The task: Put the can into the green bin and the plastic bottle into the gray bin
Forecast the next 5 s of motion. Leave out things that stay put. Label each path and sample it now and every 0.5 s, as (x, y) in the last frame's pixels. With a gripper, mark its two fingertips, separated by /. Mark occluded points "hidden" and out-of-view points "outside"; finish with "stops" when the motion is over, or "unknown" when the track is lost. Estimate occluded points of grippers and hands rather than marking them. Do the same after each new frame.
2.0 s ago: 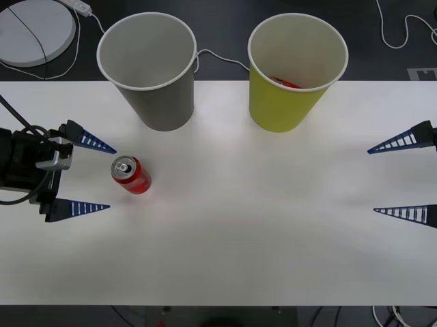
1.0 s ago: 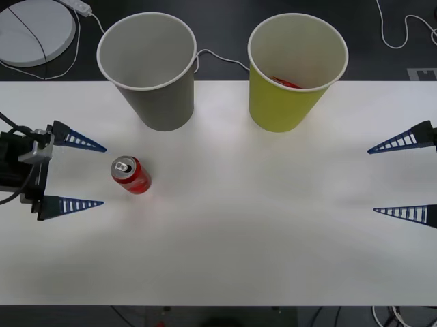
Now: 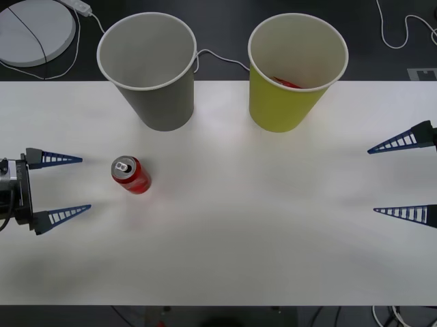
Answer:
red soda can: (131, 175) (131, 175) (131, 175) (131, 175) (131, 175) (132, 176) (143, 171) (142, 168) (128, 170) (109, 169) (101, 155)
robot's left gripper: (90, 206)/(83, 163) (98, 209)/(87, 169) (118, 205)/(105, 167) (139, 196)/(124, 161) (157, 192)/(140, 158) (160, 188)/(147, 161) (155, 176)/(153, 171) (147, 173)/(145, 168) (133, 176)/(131, 171) (114, 175)/(113, 170) (96, 167)/(95, 162)

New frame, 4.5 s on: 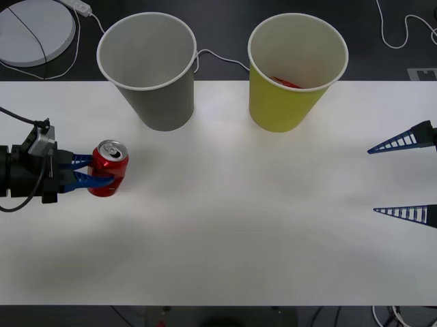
red soda can: (108, 169) (101, 154) (94, 138) (108, 115) (174, 68) (240, 30) (295, 12) (319, 8) (305, 66) hidden hidden
robot's left gripper: (113, 174)/(112, 170) (94, 167)/(93, 162) (85, 154)/(84, 149) (113, 124)/(111, 118) (175, 73)/(173, 68) (250, 30)/(247, 25) (304, 5)/(299, 1) (331, 7)/(326, 2) (341, 17)/outside (320, 14)/outside (245, 30)/outside

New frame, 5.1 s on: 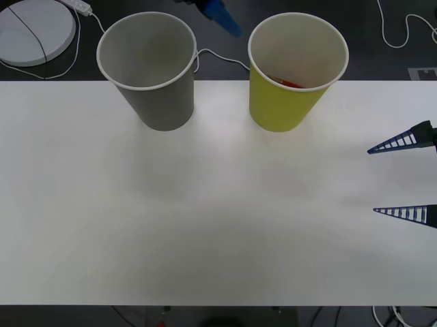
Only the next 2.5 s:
robot's left gripper: (235, 33)/outside (175, 74)/(165, 29) (133, 127)/(133, 75) (102, 169)/(108, 115) (82, 199)/(93, 145) (79, 203)/(89, 150)

